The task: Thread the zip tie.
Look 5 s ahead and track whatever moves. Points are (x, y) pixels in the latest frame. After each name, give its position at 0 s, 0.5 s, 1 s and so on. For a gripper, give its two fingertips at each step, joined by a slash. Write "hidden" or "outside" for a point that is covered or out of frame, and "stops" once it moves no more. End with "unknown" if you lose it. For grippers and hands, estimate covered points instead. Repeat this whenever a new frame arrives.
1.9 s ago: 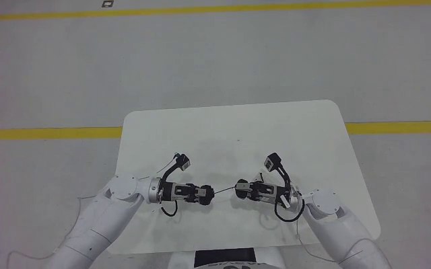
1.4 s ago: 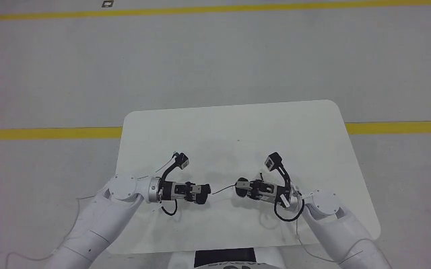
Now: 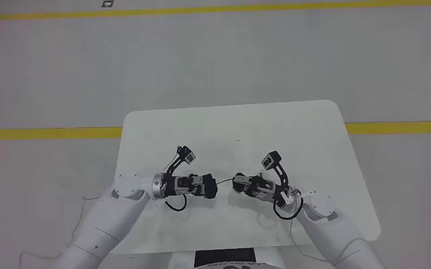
robot's left gripper: (216, 189)/(210, 179) (217, 188)/(215, 181) (215, 191)/(211, 182) (218, 192)/(212, 182) (220, 193)/(215, 183) (222, 191)/(218, 184) (222, 192)/(220, 186) (220, 191)/(218, 183) (219, 192)/(216, 181) (222, 191)/(219, 183) (223, 189)/(221, 184)

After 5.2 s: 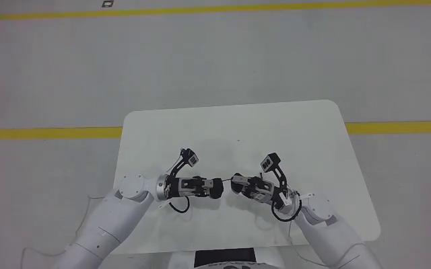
robot's right gripper: (231, 178)/(230, 179) (228, 179)/(228, 180) (228, 182)/(228, 182) (227, 183)/(227, 183) (226, 185)/(225, 185) (224, 186)/(224, 187) (226, 183)/(226, 183) (228, 181)/(228, 181) (227, 184)/(226, 184) stops

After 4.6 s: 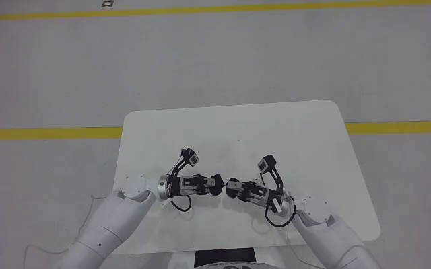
black zip tie: (217, 185) (216, 185) (216, 186) (216, 186) (215, 187) (213, 189) (211, 190) (208, 192) (200, 194) stops
robot's left gripper: (224, 184)/(223, 183) (224, 185)/(224, 183) (224, 185)/(224, 184) (224, 186)/(224, 186) (224, 186)/(224, 186) (224, 188)/(224, 188) (218, 188)/(218, 188) (216, 191)/(216, 191) (205, 193)/(205, 193) (209, 195)/(209, 195) (206, 192)/(206, 192)
robot's right gripper: (225, 184)/(225, 184) (224, 184)/(224, 185) (224, 185)/(224, 185) (225, 186)/(225, 186) (240, 172)/(231, 185) (247, 170)/(234, 187) (249, 167)/(238, 183) (249, 170)/(242, 184) stops

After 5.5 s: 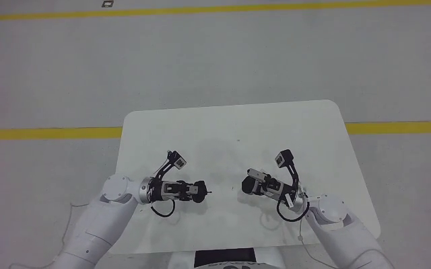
black zip tie: (199, 192) (203, 189) (205, 186) (204, 178) stops
robot's left gripper: (207, 192)/(207, 192) (210, 189)/(210, 189) (213, 188)/(213, 187) (211, 178)/(211, 178) stops
robot's right gripper: (249, 170)/(242, 184) (249, 170)/(242, 184) (249, 170)/(242, 184) (249, 170)/(242, 184) (249, 170)/(242, 184) (248, 171)/(253, 179) (242, 183)/(260, 183) (236, 195)/(263, 184) (236, 196)/(263, 184) (235, 197)/(266, 185) (237, 194)/(269, 182)

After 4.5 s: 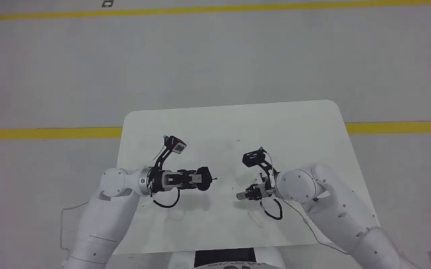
robot's right gripper: (235, 197)/(266, 185) (237, 194)/(269, 182) (239, 194)/(271, 180) (240, 195)/(272, 179) (240, 195)/(272, 179) (240, 196)/(271, 179) (240, 196)/(271, 179) (241, 192)/(269, 177) (250, 185)/(265, 178) (253, 187)/(265, 181) (252, 189)/(263, 184)

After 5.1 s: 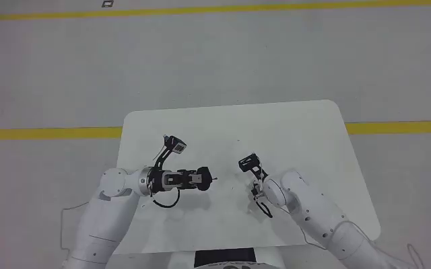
black zip tie: (257, 190) (257, 190) (257, 190) (257, 190) (256, 188) (257, 181) (258, 170) (260, 158) (266, 154) (284, 141) (275, 147)
robot's right gripper: (252, 190)/(263, 184) (255, 188)/(261, 184) (256, 187)/(260, 185) (256, 188)/(259, 186) (257, 186)/(257, 186) (257, 180)/(257, 180) (257, 173)/(257, 173) (259, 154)/(260, 154) (266, 150)/(266, 150) (287, 137)/(287, 137) (275, 145)/(275, 145)

